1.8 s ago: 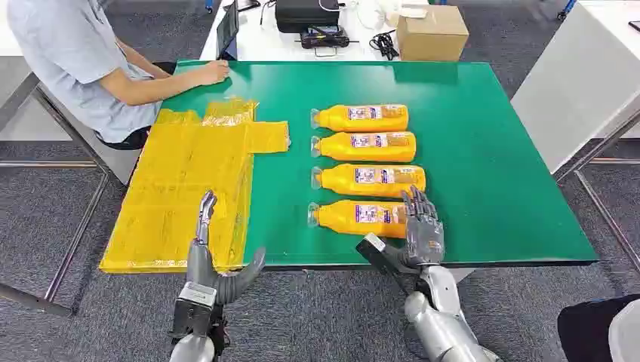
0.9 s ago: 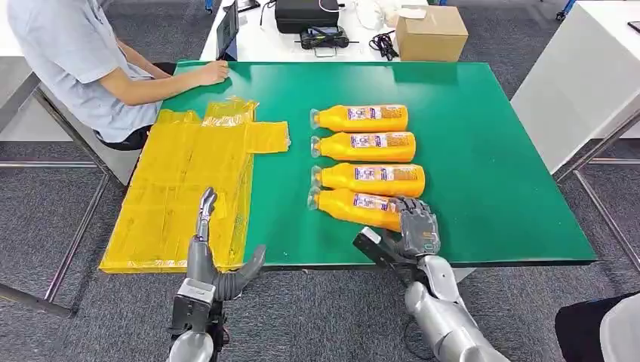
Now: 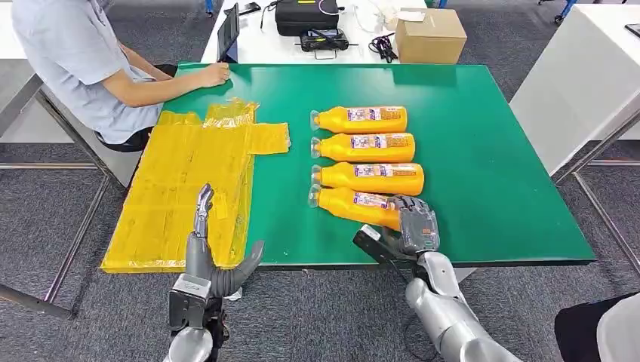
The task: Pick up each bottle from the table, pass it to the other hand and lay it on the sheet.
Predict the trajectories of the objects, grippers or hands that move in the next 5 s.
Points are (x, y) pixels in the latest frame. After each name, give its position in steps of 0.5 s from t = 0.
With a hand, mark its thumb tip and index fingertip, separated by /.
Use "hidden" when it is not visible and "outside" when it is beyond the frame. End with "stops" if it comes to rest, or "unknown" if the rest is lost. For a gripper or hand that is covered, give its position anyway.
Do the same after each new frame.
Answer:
orange detergent bottle: (366, 209) (365, 212) (365, 212) (365, 210) (361, 203) (356, 198) (352, 200) (330, 204) (289, 219) (265, 225) (256, 224)
left robot hand: (261, 242)/(208, 184) (261, 243)/(209, 185) (260, 244)/(208, 186) (259, 243)/(207, 185) (258, 240)/(205, 182) (254, 238)/(201, 182) (252, 240)/(206, 191) (262, 248)/(226, 202) (272, 245)/(237, 203) (272, 241)/(248, 194) (271, 238)/(249, 188)
right robot hand: (381, 229)/(393, 197) (380, 237)/(399, 193) (380, 236)/(398, 191) (380, 231)/(399, 187) (381, 224)/(395, 191) (379, 222)/(391, 196) (373, 235)/(386, 200) (352, 246)/(363, 202) (317, 259)/(323, 211) (295, 264)/(300, 215) (287, 262)/(292, 214)
seated person's right hand: (223, 64)/(230, 70) (223, 63)/(230, 69) (223, 64)/(230, 70) (222, 65)/(229, 71) (220, 66)/(227, 72) (220, 66)/(227, 72) (221, 64)/(228, 70) (222, 61)/(229, 67) (220, 59)/(227, 65) (178, 21)/(189, 23) (166, 18)/(178, 19)
seated person's left hand: outside outside outside outside outside outside (180, 23)/(187, 28) (212, 7)/(218, 11) (191, 2)/(200, 6) (162, 12)/(171, 15) (161, 16)/(168, 21)

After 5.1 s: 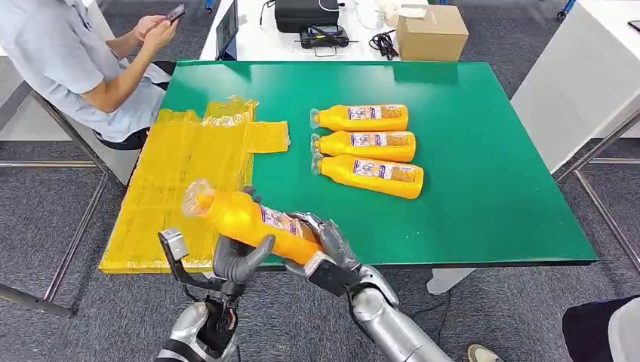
orange detergent bottle: (255, 223) (256, 226) (255, 227) (241, 217) (208, 194) (187, 208) stops
white handheld device: hidden hidden hidden hidden (602, 171) (575, 168) (573, 176) (582, 185) (633, 162) hidden hidden
left robot hand: (271, 237)/(249, 187) (272, 238)/(253, 196) (272, 238)/(259, 202) (262, 226)/(230, 202) (230, 211)/(216, 170) (212, 224)/(209, 185) (210, 226)/(210, 189) (215, 217)/(209, 179) (215, 220)/(211, 180) (219, 222)/(215, 168) (232, 222)/(219, 162)
right robot hand: (286, 262)/(291, 213) (283, 269)/(287, 213) (285, 279)/(291, 214) (295, 268)/(313, 205) (318, 232)/(357, 177) (329, 231)/(378, 175) (334, 234)/(382, 179) (336, 232)/(383, 178) (336, 231)/(383, 176) (341, 234)/(390, 183) (348, 237)/(395, 188)
seated person's right hand: (165, 20)/(177, 21) (163, 20)/(176, 22) (165, 21)/(182, 24) (164, 21)/(183, 23) (156, 20)/(176, 17) (153, 20)/(171, 16) (153, 21)/(170, 18) (210, 69)/(217, 72) (209, 68)/(216, 71) stops
seated person's left hand: (162, 17)/(168, 22) (160, 16)/(167, 21) (160, 17)/(167, 21) (160, 15)/(166, 20) (148, 12)/(159, 19) (144, 11)/(156, 19) (143, 12)/(156, 20) (153, 16)/(166, 29) (158, 20)/(169, 32) (158, 15)/(168, 27) (149, 13)/(165, 24)
human hand with red bracelet: outside outside outside outside (575, 160)/(575, 143) (551, 166)/(549, 149) (548, 175)/(543, 160) (558, 187)/(552, 174) (611, 149)/(617, 131) outside outside

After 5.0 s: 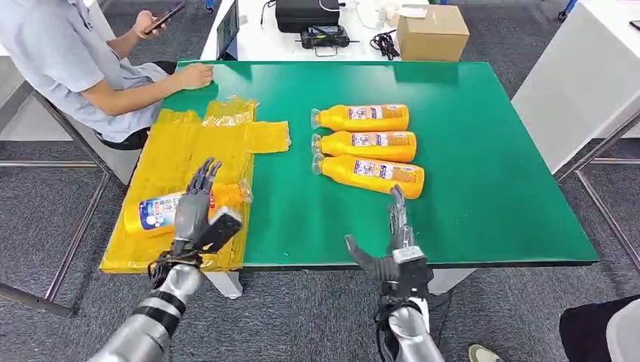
orange detergent bottle: (183, 209) (183, 209) (183, 209) (183, 209) (183, 209) (183, 209) (183, 209) (183, 209) (185, 199) (195, 148) (203, 112)
orange detergent bottle: (370, 175) (370, 175) (370, 175) (370, 175) (370, 175) (370, 175) (372, 185) (374, 196) (375, 202) stops
left robot hand: (232, 222)/(219, 162) (239, 227)/(186, 181) (261, 234)/(210, 183) (277, 238)/(229, 183) (279, 235)/(229, 180) (272, 229)/(218, 178) (273, 229)/(219, 178) (274, 228)/(220, 177) (274, 228)/(221, 177) (276, 227)/(223, 176) (281, 228)/(233, 178)
right robot hand: (348, 237)/(395, 188) (375, 236)/(431, 196) (375, 234)/(415, 188) (376, 231)/(408, 181) (380, 227)/(411, 177) (384, 226)/(411, 177) (387, 224)/(416, 176) (390, 223)/(420, 175) (391, 221)/(420, 173) (387, 220)/(413, 174) (382, 219)/(402, 174)
seated person's right hand: (206, 65)/(213, 68) (206, 65)/(213, 68) (205, 64)/(212, 67) (189, 43)/(199, 43) (167, 13)/(180, 9) (168, 15)/(183, 13) (227, 81)/(237, 86) (286, 147)/(291, 158) (312, 169)/(313, 189) (256, 129)/(259, 147) (218, 90)/(223, 102)
seated person's left hand: (149, 13)/(165, 24) (151, 13)/(166, 23) (149, 13)/(165, 25) (149, 12)/(164, 24) (152, 11)/(163, 20) (155, 13)/(167, 20) (172, 33)/(178, 46) (188, 54)/(189, 72) (198, 64)/(196, 85) (192, 55)/(190, 72) (181, 41)/(180, 56)

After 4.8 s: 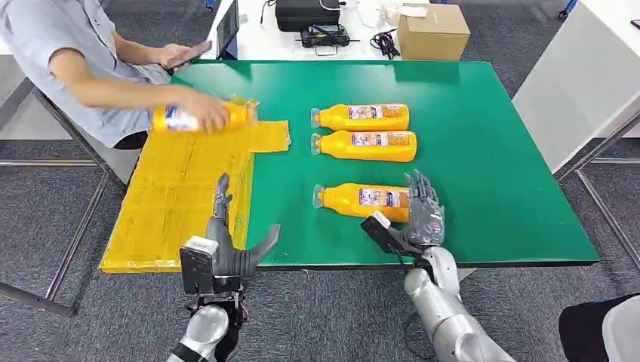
orange detergent bottle: (201, 117) (207, 105) stops
orange detergent bottle: (375, 202) (375, 202) (375, 202) (377, 201) (383, 197) (386, 192) (377, 185) (359, 184) (324, 198) (307, 204) (303, 202)
left robot hand: (277, 226)/(225, 175) (287, 231)/(244, 182) (291, 233)/(249, 185) (293, 233)/(252, 186) (296, 232)/(256, 185) (296, 229)/(257, 185) (287, 223)/(250, 185) (295, 229)/(262, 190) (296, 231)/(261, 186) (278, 218)/(244, 181) (276, 217)/(241, 181)
right robot hand: (385, 220)/(408, 175) (378, 218)/(393, 172) (376, 219)/(390, 175) (380, 218)/(389, 178) (389, 216)/(386, 180) (395, 213)/(386, 180) (383, 208)/(392, 176) (364, 211)/(375, 177) (331, 228)/(340, 190) (318, 235)/(324, 195) (315, 234)/(320, 193)
seated person's right hand: (222, 105)/(226, 121) (212, 68)/(219, 74) stops
seated person's left hand: (188, 49)/(186, 64) (170, 28)/(172, 43) (169, 23)/(174, 42) (175, 26)/(181, 46) (185, 33)/(190, 52) (194, 38)/(198, 58) (196, 41)/(197, 60) stops

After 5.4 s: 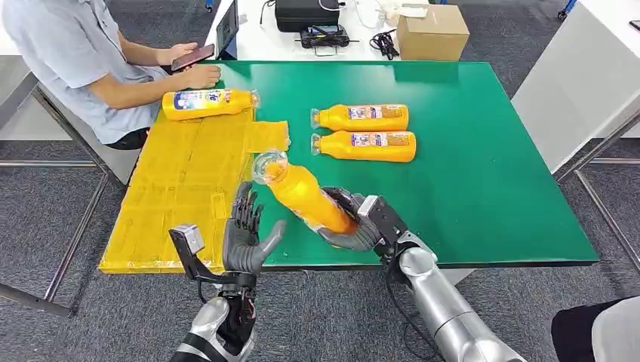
orange detergent bottle: (307, 198) (320, 191) (310, 200) (297, 210) (290, 198) (281, 192) (274, 196) (275, 199) (275, 200) (275, 201) (264, 201)
left robot hand: (281, 222)/(246, 183) (282, 227)/(247, 186) (285, 225)/(252, 186) (284, 220)/(248, 184) (288, 224)/(253, 185) (289, 222)/(252, 184) (285, 216)/(246, 181) (282, 213)/(244, 180) (281, 212)/(245, 179) (280, 211)/(247, 178) (275, 206)/(247, 175)
right robot hand: (319, 230)/(325, 189) (329, 224)/(336, 184) (325, 229)/(330, 190) (316, 236)/(319, 197) (308, 226)/(312, 187) (300, 221)/(303, 182) (296, 224)/(296, 185) (298, 225)/(297, 187) (299, 224)/(296, 186) (300, 223)/(295, 184) (294, 222)/(288, 182)
seated person's left hand: (196, 44)/(198, 61) (196, 44)/(198, 61) (196, 44)/(198, 61) (196, 44)/(198, 61) (194, 44)/(196, 61) (188, 32)/(194, 51) (191, 9)/(201, 24) (205, 8)/(212, 11) (199, 25)/(206, 28) (193, 41)/(200, 46) outside

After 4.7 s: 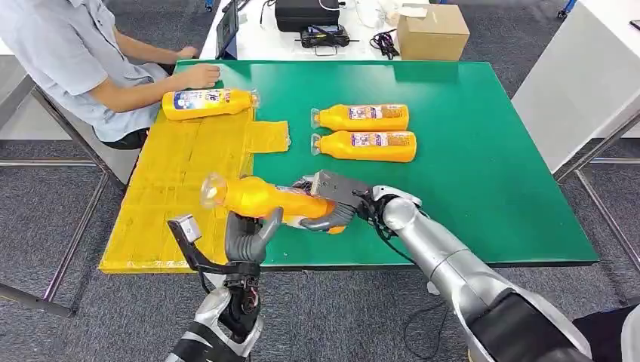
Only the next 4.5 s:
orange detergent bottle: (275, 202) (257, 200) (238, 199) (225, 198) (216, 193) (197, 191) (207, 193) (218, 196) (233, 194) (218, 193)
white handheld device: hidden hidden hidden hidden hidden hidden hidden hidden (633, 167) (608, 175)
left robot hand: (279, 210)/(247, 177) (273, 204)/(248, 174) (266, 198)/(249, 170) (260, 196)/(246, 177) (255, 193)/(237, 174) (234, 188)/(211, 177) (235, 200)/(207, 179) (237, 213)/(204, 181) (239, 212)/(231, 173) (226, 209)/(220, 173)
right robot hand: (301, 222)/(295, 184) (290, 222)/(283, 181) (279, 222)/(271, 178) (267, 224)/(259, 178) (261, 243)/(247, 174) (257, 251)/(249, 178) (265, 253)/(264, 180) (273, 256)/(278, 183) stops
human hand with red bracelet: outside outside outside outside outside outside outside outside (609, 153)/(604, 136) (579, 168)/(570, 152)

